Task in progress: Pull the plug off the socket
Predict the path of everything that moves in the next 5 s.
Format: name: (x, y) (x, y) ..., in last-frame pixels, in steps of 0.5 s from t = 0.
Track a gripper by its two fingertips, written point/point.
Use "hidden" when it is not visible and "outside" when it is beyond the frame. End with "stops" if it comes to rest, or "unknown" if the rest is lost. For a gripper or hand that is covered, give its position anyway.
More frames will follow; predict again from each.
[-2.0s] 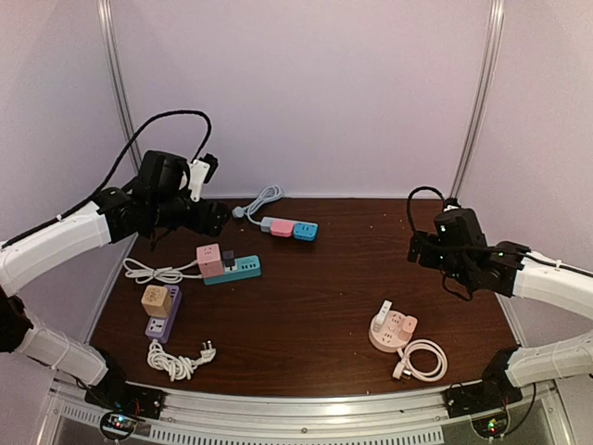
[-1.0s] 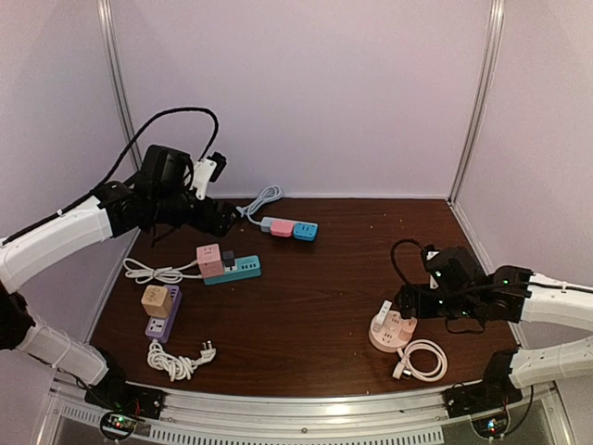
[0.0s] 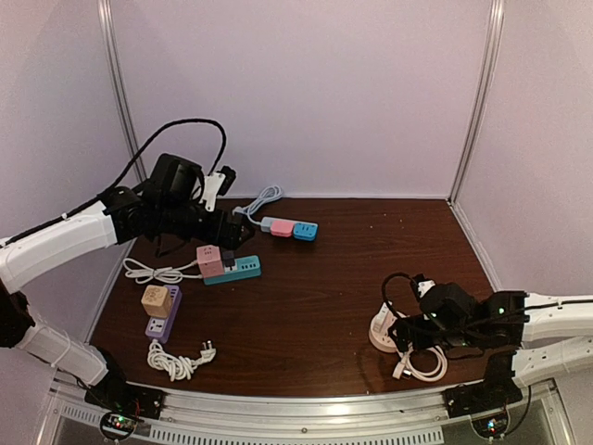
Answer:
round pink power socket: (390, 333) (384, 332) (330, 328) (321, 326) stops
white plug adapter: (382, 315) (375, 315) (318, 314) (309, 315) (309, 316) (307, 317) (304, 318) stops
robot's left gripper: (223, 224)/(254, 233) (224, 226)/(255, 235) (223, 229)/(255, 237) (241, 260)/(273, 269) (281, 302)/(308, 311) (297, 307)/(323, 314) (294, 314)/(309, 317) (291, 319)/(301, 319) (297, 317)/(303, 316) stops
robot's right gripper: (389, 333)/(422, 325) (375, 347)/(407, 339) (321, 336)/(353, 326) (321, 324)/(353, 315) (335, 313)/(357, 309) (335, 313)/(355, 310) (334, 315)/(355, 313) (334, 314)/(353, 313) (337, 312)/(353, 311) (339, 312)/(353, 312) (339, 311)/(348, 311)

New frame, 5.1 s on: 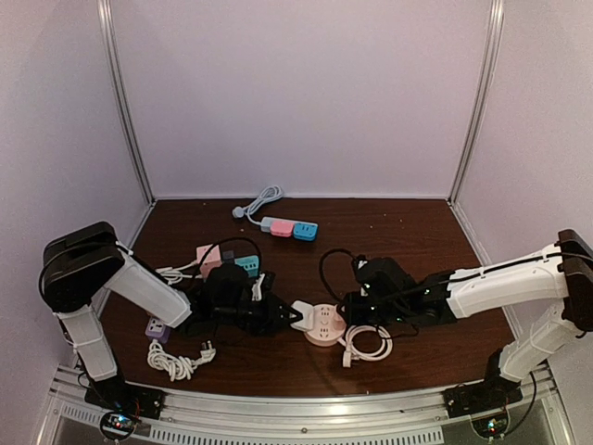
white plug adapter: (302, 316) (301, 313) (300, 311) (301, 308) (311, 289) (314, 279) (311, 276) (309, 252) (306, 249) stops
robot's left gripper: (298, 319)/(302, 316) (298, 317)/(301, 314) (298, 315)/(300, 312) (299, 310)/(301, 307) (299, 308)/(301, 304) (314, 269)/(314, 265) (306, 281)/(307, 278) (302, 235)/(307, 237) (295, 242)/(300, 250) (299, 245)/(302, 251) (301, 247)/(302, 252)
robot's right gripper: (338, 311)/(346, 311) (336, 307)/(343, 307) (336, 305)/(342, 306) (338, 301)/(344, 301) (338, 300)/(344, 300) (330, 303)/(336, 303) (344, 300)/(359, 299) (341, 254)/(361, 257) (320, 227)/(335, 235) (307, 237)/(320, 246) (308, 247)/(318, 254)

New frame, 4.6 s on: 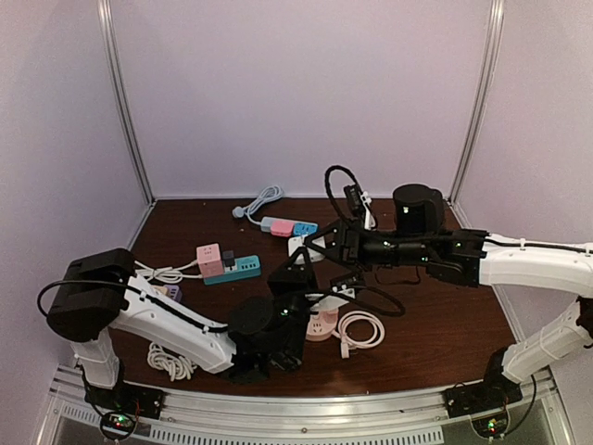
white plug adapter: (305, 248) (303, 244) (305, 243) (328, 239) (362, 230) (380, 237) (392, 249) (398, 258) (400, 261) (400, 262) hidden
robot's left gripper: (303, 249)/(305, 255) (301, 247)/(302, 252) (295, 238)/(303, 258) (277, 230)/(295, 263) (274, 237)/(285, 269) (282, 221)/(286, 261) (277, 231)/(305, 274) (275, 278)/(307, 304) (278, 286)/(310, 306) (265, 287)/(295, 297) (258, 295)/(282, 294)
robot's right gripper: (305, 241)/(318, 250) (310, 247)/(317, 254) (311, 246)/(313, 249) (338, 232)/(340, 236) (368, 229)/(370, 233) (386, 233)/(388, 237) (396, 246)/(398, 250) (403, 255)/(405, 259) (405, 256)/(415, 268) (396, 252)/(411, 262) (337, 286)/(358, 288)

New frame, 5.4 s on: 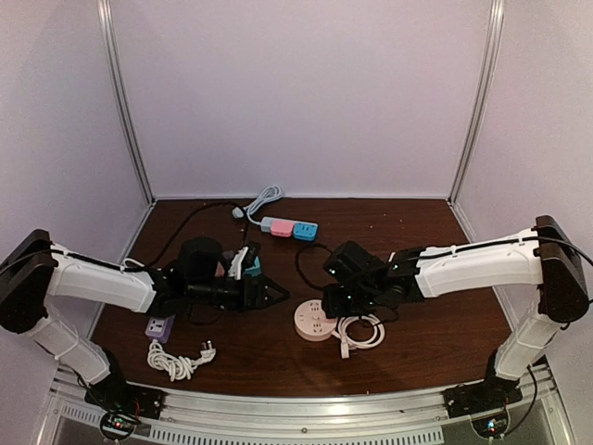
small pink plug: (331, 310) hidden hidden hidden hidden hidden hidden hidden hidden hidden (359, 284)
robot's left gripper: (272, 299)/(288, 295) (299, 308)/(301, 306) (310, 313)/(310, 313) (309, 317)/(309, 317) (313, 317)/(313, 317) (314, 318)/(314, 318) (313, 318)/(313, 318) (314, 318)/(314, 318) (315, 317)/(315, 317) stops
robot's right gripper: (322, 307)/(341, 305) (323, 310)/(338, 308) (325, 310)/(336, 309) (325, 310)/(336, 308) (326, 311)/(337, 308) (330, 309)/(341, 308) (326, 311)/(337, 308) (324, 310)/(335, 306) (325, 310)/(336, 306) (332, 307)/(343, 304) (332, 292)/(343, 289)

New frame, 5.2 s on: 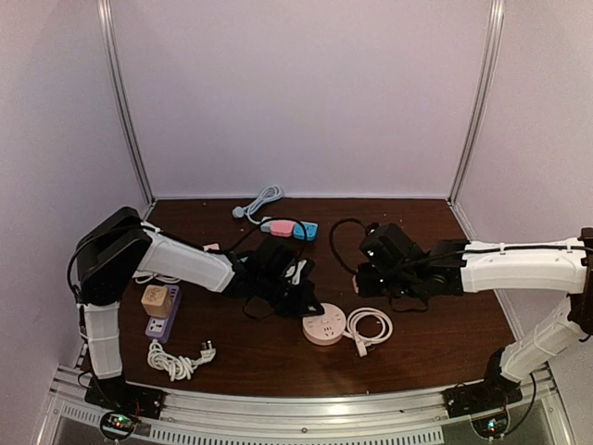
small pink plug: (359, 284) (396, 278) (401, 280) (398, 285) (398, 289) stops
pink cube adapter: (209, 261) (209, 261) (209, 261) (209, 261) (209, 261) (209, 261) (209, 261) (209, 261) (210, 260) (223, 268) (242, 281)
teal power strip: hidden (232, 271) (232, 271) (232, 271) (232, 271) (232, 271) (232, 271) (232, 271) (232, 271) (245, 282) (264, 298)
small dark grey plug: hidden hidden hidden hidden hidden (229, 259) (229, 259) (229, 259) (229, 259) (243, 269) (264, 284)
robot's left gripper: (321, 312)/(321, 312) (312, 283)/(313, 283) (278, 265)/(281, 265) (260, 261)/(264, 261) (241, 252)/(246, 252) (211, 248)/(226, 249) (186, 253)/(218, 251) (192, 254)/(220, 251) (197, 253)/(218, 251) (208, 258)/(229, 259) (236, 275)/(259, 279)
robot's right gripper: (358, 278)/(369, 277) (402, 270)/(410, 273) (401, 273)/(407, 277) (398, 281)/(404, 286) (397, 285)/(410, 294) (399, 272)/(422, 284) (382, 275)/(412, 282) (375, 279)/(407, 283) (370, 282)/(403, 285) (346, 280)/(378, 280) (294, 288)/(318, 288)

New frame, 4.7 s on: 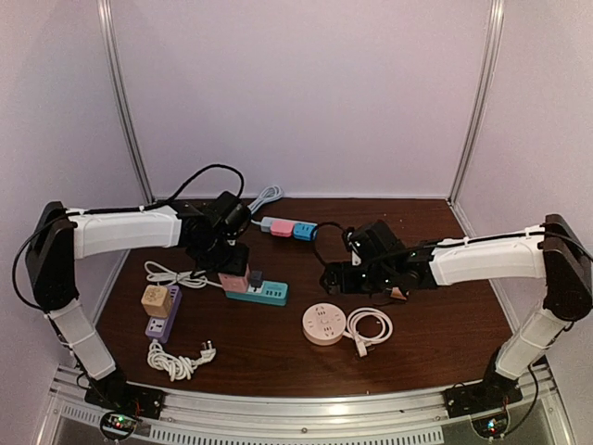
pink cube adapter: (234, 276) (249, 286) (249, 286) (251, 290) (248, 291) (246, 292) (252, 278) (243, 268) (224, 247) (227, 241) (234, 245)
teal power strip: (257, 292) (271, 303) (271, 303) (272, 309) (269, 310) stops
small dark grey plug: (256, 279) (271, 289) (271, 289) (273, 295) (270, 295) stops
robot's left gripper: (223, 267)/(245, 270) (237, 277)/(260, 280) (237, 276)/(260, 280) (240, 280)/(263, 284) (237, 276)/(260, 284) (238, 277)/(261, 287) (236, 264)/(259, 269) (227, 256)/(249, 259) (207, 239)/(226, 235) (215, 240)/(228, 231) (223, 245)/(235, 236)
robot's right gripper: (321, 282)/(352, 281) (288, 293)/(300, 294) (281, 301)/(284, 301) (282, 303)/(282, 303) (279, 302)/(279, 302) (276, 302)/(276, 302) (275, 302)/(275, 302) (277, 302)/(277, 302) (286, 290)/(288, 291) (296, 282)/(312, 283) (305, 282)/(324, 282)

